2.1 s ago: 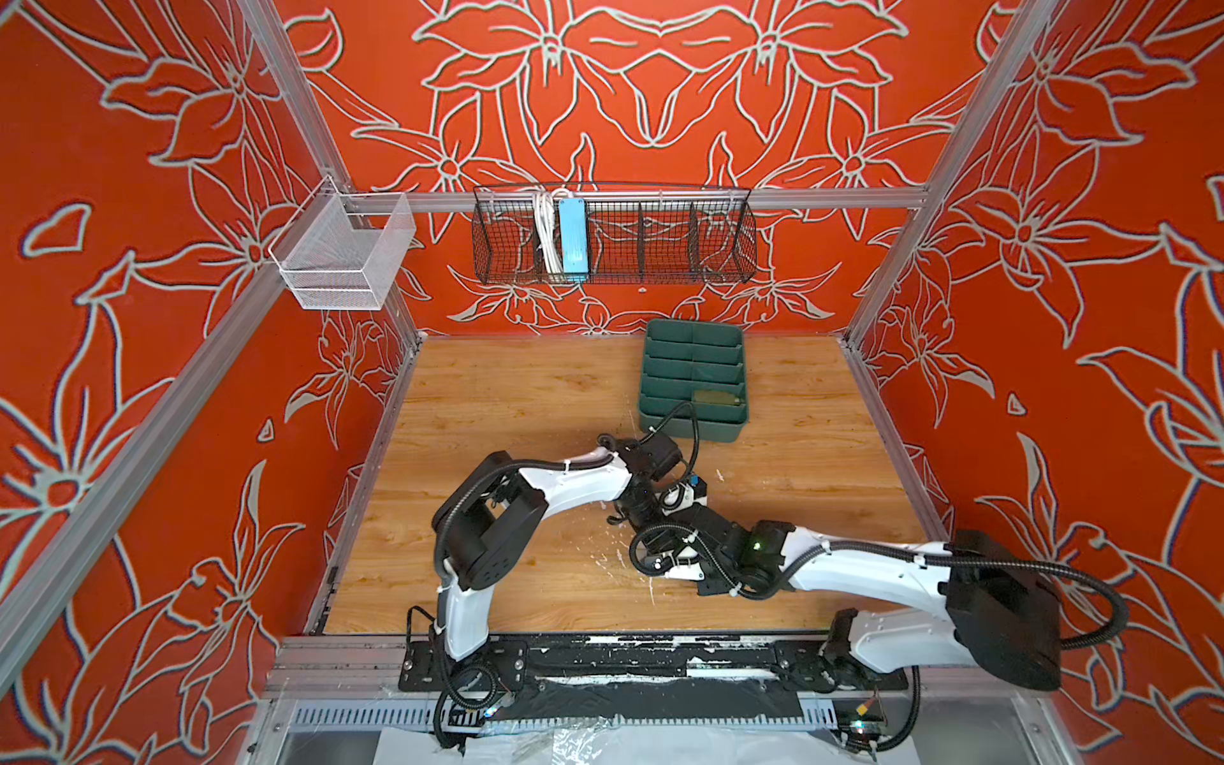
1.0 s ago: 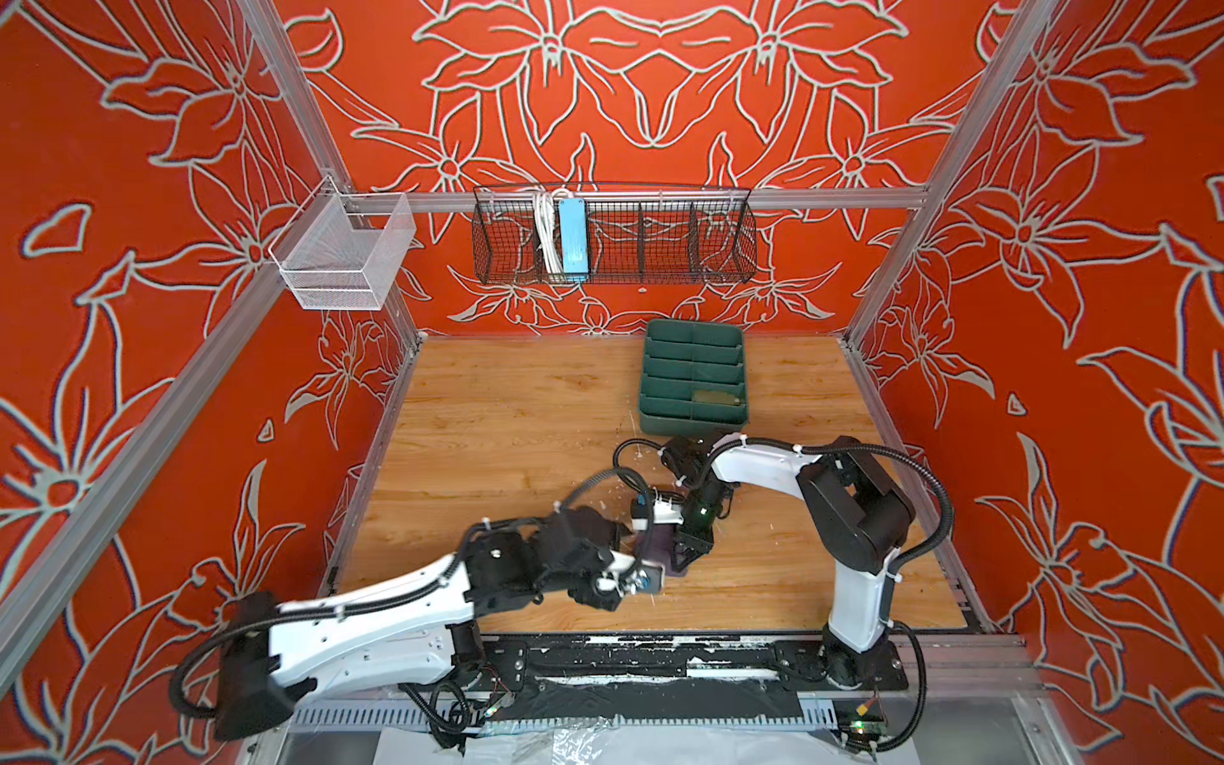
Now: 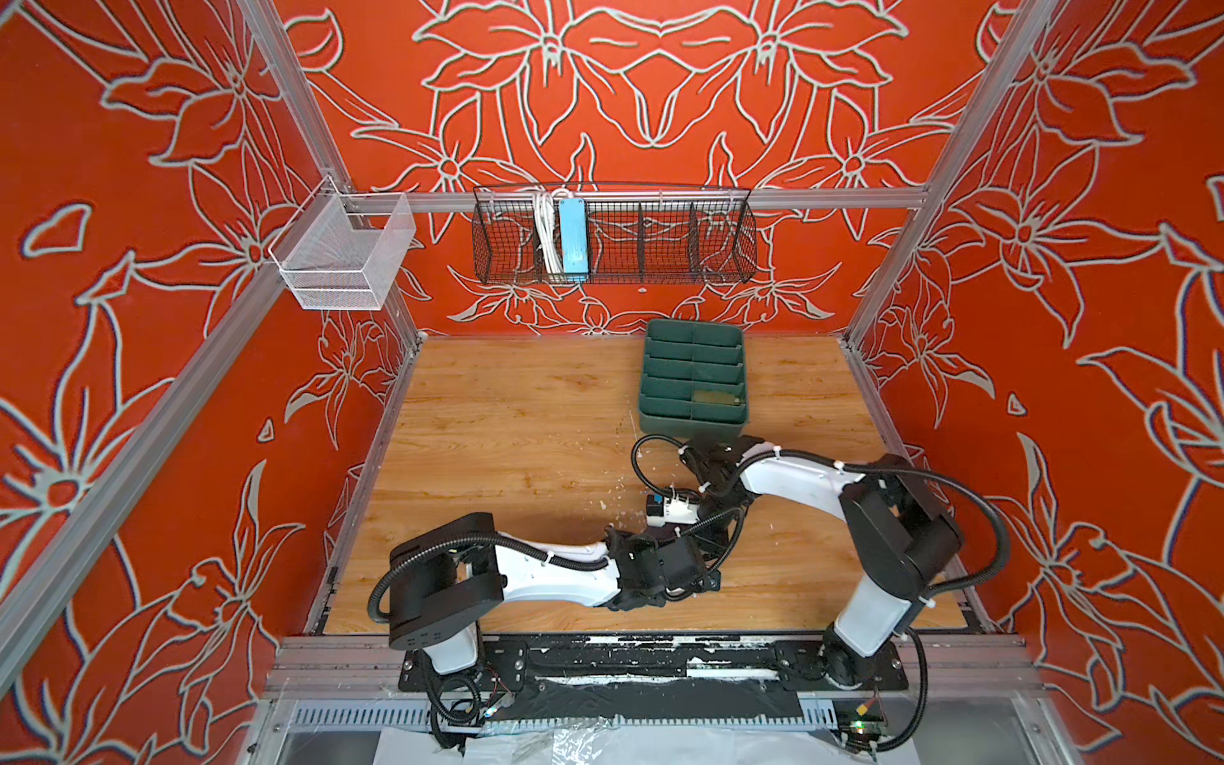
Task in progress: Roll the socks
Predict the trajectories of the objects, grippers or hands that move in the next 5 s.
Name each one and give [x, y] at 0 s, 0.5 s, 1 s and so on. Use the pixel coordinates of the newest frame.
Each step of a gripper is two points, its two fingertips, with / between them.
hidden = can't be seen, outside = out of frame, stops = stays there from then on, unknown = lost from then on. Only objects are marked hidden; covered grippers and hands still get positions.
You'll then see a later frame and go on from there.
left gripper: [681, 558]/[665, 547] [669, 549]/[654, 543] [652, 555]/[665, 549] [659, 552]/[671, 543] [657, 549]/[670, 542] [646, 542]/[661, 532] [620, 526]/[628, 501] [600, 509]/[564, 453] [654, 564]/[645, 539] [674, 554]/[658, 541] [674, 548]/[656, 540]
right gripper: [692, 545]/[685, 532] [748, 499]/[731, 472] [740, 520]/[757, 465] [699, 585]/[702, 545] [674, 563]/[683, 535] [661, 548]/[669, 527] [652, 538]/[661, 520] [664, 553]/[669, 537] [673, 547]/[671, 532] [681, 535]/[674, 523] [705, 515]/[691, 498]

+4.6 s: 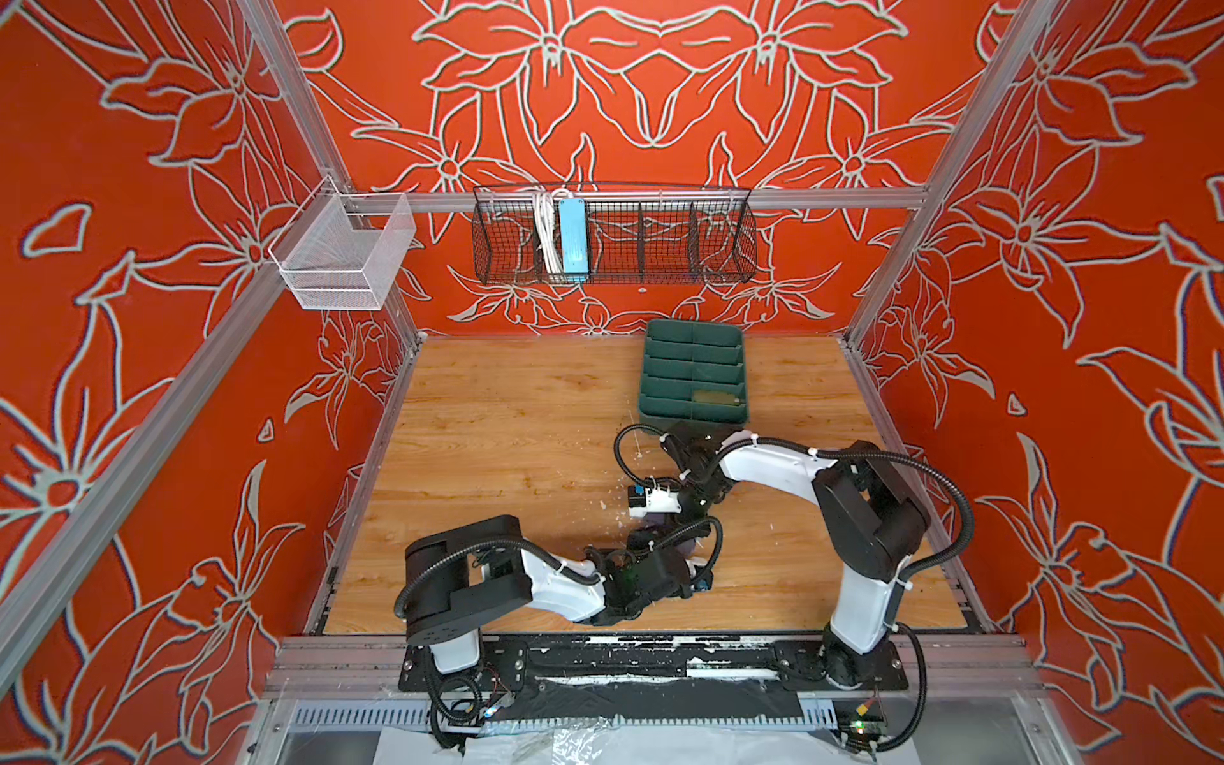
purple sock with beige toe: [664, 532] [661, 525] [663, 525] [672, 542] [669, 539] hidden hidden hidden hidden [665, 558] [664, 552]
left gripper: [679, 551]/[662, 541] [672, 546]/[654, 539] [664, 543]/[653, 537] [656, 549]/[670, 543] [655, 549]/[667, 542] [653, 542]/[666, 536] [652, 541]/[665, 535] [651, 541]/[664, 535] [637, 523]/[660, 509] [607, 472]/[575, 430] [629, 554]/[622, 500]
right gripper: [683, 532]/[675, 520] [714, 510]/[697, 490] [751, 487]/[729, 456] [775, 500]/[765, 448] [720, 564]/[731, 509] [669, 551]/[678, 527] [660, 548]/[670, 528] [661, 547]/[669, 528] [668, 557]/[674, 538] stops

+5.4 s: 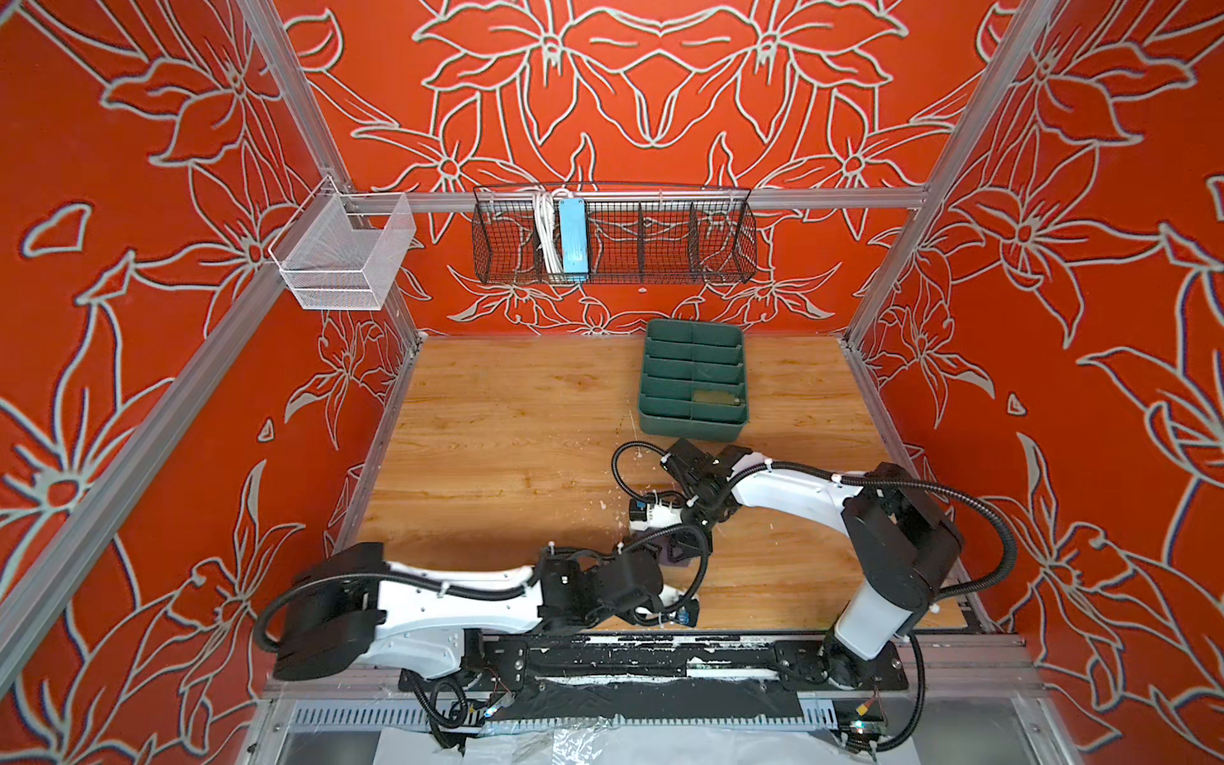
left gripper: [669, 578]/[662, 551] [681, 562]/[664, 545] [669, 549]/[650, 539] [650, 540]/[631, 531] [641, 534]/[619, 521] [650, 565]/[662, 557] [656, 557]/[671, 547] [654, 568]/[667, 560] [646, 560]/[659, 554] [641, 554]/[655, 550] [639, 547]/[653, 541]
right gripper: [683, 553]/[677, 537] [683, 549]/[677, 535] [685, 543]/[677, 532] [692, 540]/[682, 527] [728, 534]/[704, 512] [759, 513]/[743, 465] [719, 572]/[727, 507] [675, 574]/[685, 545] [666, 566]/[675, 542] [657, 557]/[666, 537] [654, 552]/[662, 532]

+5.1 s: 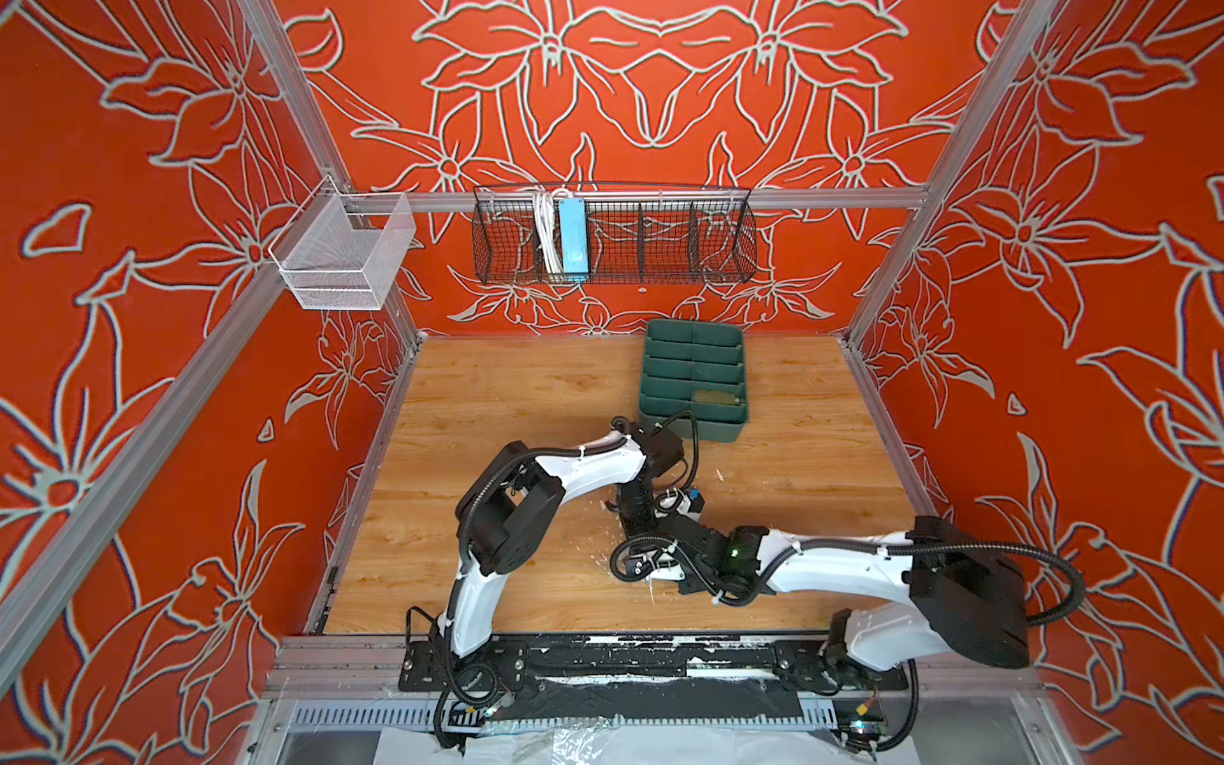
purple sock with beige toe: hidden [667, 551] [667, 510] [722, 413] [735, 391] [735, 389] [704, 401] [648, 441] [616, 444] [617, 462] [620, 464]
green divided tray: [692, 381] [692, 381] [692, 381] [693, 381] [697, 381] [701, 385] [674, 422] [646, 473] stops
olive rolled sock: [715, 398] [715, 398] [715, 398] [716, 398] [720, 396] [721, 404] [695, 447] [673, 498] stops
left gripper: [639, 545]/[652, 539] [628, 503]/[650, 479] [628, 449]/[641, 419] [642, 401]/[646, 380] [647, 398]/[654, 385] [645, 399]/[654, 389] [615, 436]/[625, 425] [582, 499]/[591, 485] [572, 503]/[580, 474] [557, 495]/[566, 455] [558, 493]/[566, 453]
right gripper: [654, 551]/[662, 532] [662, 555]/[668, 537] [671, 520]/[678, 502] [725, 428]/[734, 411] [736, 406]/[744, 390] [735, 403]/[744, 388] [707, 417]/[715, 399] [656, 454]/[663, 435] [624, 457]/[631, 438] [624, 473]/[629, 456] [624, 473]/[627, 457]

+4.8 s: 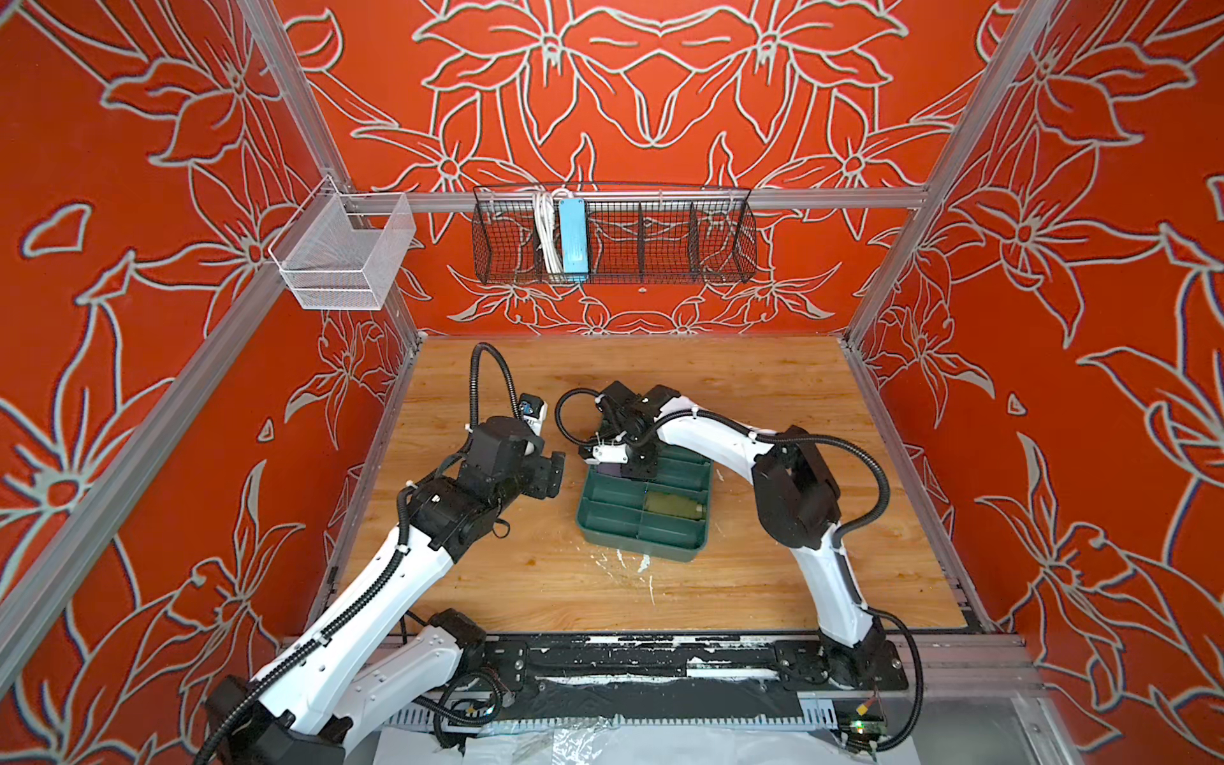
purple sock with beige toe: [620, 465] [620, 463] [622, 464] [624, 465] [612, 455] [599, 444] [590, 395] [587, 382] stops
green divided tray: [645, 478] [646, 476] [647, 476] [648, 476] [639, 463] [627, 448] [615, 398] [612, 384] stops
olive rolled sock: [671, 505] [673, 503] [673, 503] [673, 503] [663, 487] [652, 469] [640, 414] [637, 400] stops
left gripper: [557, 493]/[564, 453] [560, 493]/[568, 453] [557, 479]/[562, 437] [557, 468]/[558, 426] [559, 470]/[559, 431] [560, 472]/[560, 436] [547, 465]/[539, 428] [537, 479]/[529, 443] [533, 485]/[527, 450] stops
right gripper: [624, 474]/[627, 459] [624, 470]/[627, 455] [678, 476]/[677, 449] [716, 477]/[715, 440] [694, 458]/[697, 434] [671, 440]/[679, 428] [658, 382]/[667, 374] [671, 383]/[679, 372] [717, 433]/[722, 412] [764, 483]/[765, 452] [778, 493]/[779, 459]

